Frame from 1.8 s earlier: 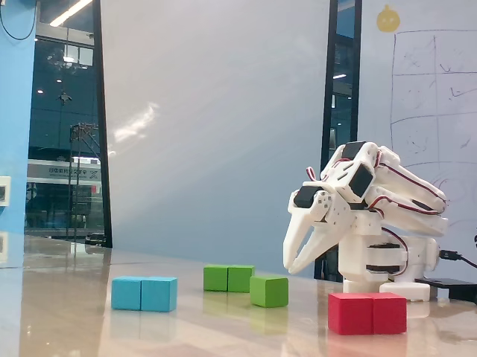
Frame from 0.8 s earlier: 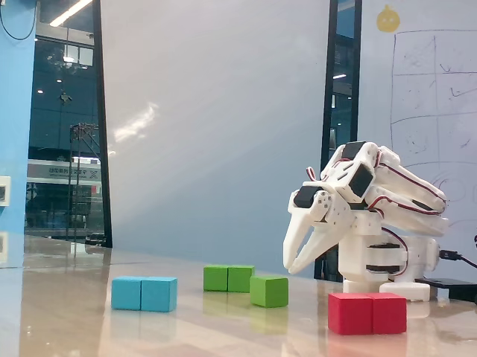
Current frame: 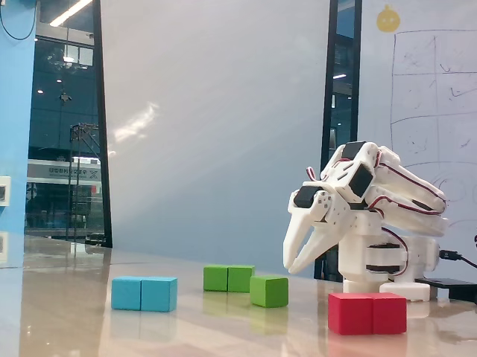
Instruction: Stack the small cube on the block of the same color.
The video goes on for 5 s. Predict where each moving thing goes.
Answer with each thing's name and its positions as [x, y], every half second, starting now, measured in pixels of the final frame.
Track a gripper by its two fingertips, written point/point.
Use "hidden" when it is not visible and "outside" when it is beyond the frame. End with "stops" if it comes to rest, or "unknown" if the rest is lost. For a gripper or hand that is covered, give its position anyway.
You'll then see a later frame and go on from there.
gripper: [291, 271]/[291, 270] [291, 271]/[291, 270] [291, 271]/[291, 270] [291, 271]/[291, 270] [289, 265]/[289, 265] [280, 232]/[280, 232] [273, 241]/[273, 241] [277, 255]/[277, 255] [274, 275]/[274, 275] [274, 276]/[271, 276] [277, 274]/[247, 278]

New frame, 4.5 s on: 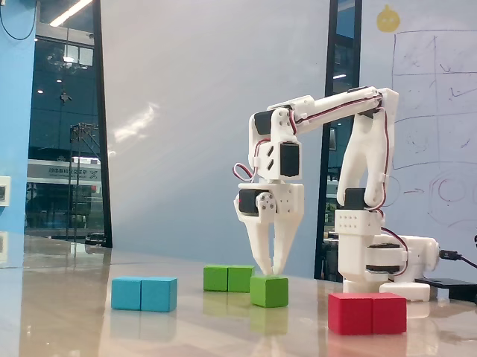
small green cube: [269, 291] [269, 291] [269, 291] [269, 291] [267, 291] [265, 292] [265, 292] [270, 290] [231, 266] [199, 242] [210, 238]
gripper: [274, 276]/[271, 276] [277, 274]/[247, 278] [282, 269]/[251, 274] [285, 270]/[254, 277] [282, 286]/[251, 294] [279, 291]/[247, 299] [281, 295]/[250, 304] [281, 295]/[262, 301] [244, 278]/[222, 278] [200, 247]/[179, 243] [217, 246]/[198, 244]

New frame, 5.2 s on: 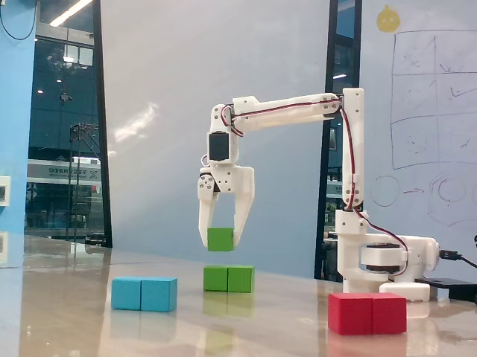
small green cube: [221, 239] [231, 245] [227, 254] stops
gripper: [230, 247]/[210, 246] [241, 250]/[221, 251] [237, 261]/[217, 261] [239, 262]/[219, 263] [241, 263]/[220, 264] [243, 263]/[201, 265] [242, 264]/[199, 266] [242, 267]/[199, 271] [255, 251]/[212, 247] [275, 260]/[233, 239] [280, 276]/[256, 256]

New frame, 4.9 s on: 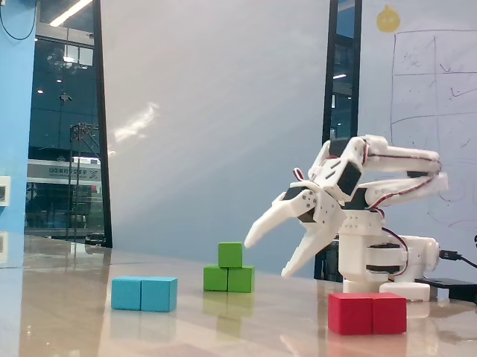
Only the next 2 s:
gripper: [282, 276]/[249, 251] [279, 265]/[279, 264] [291, 273]/[290, 273] [293, 277]/[293, 277] [292, 277]/[292, 277]

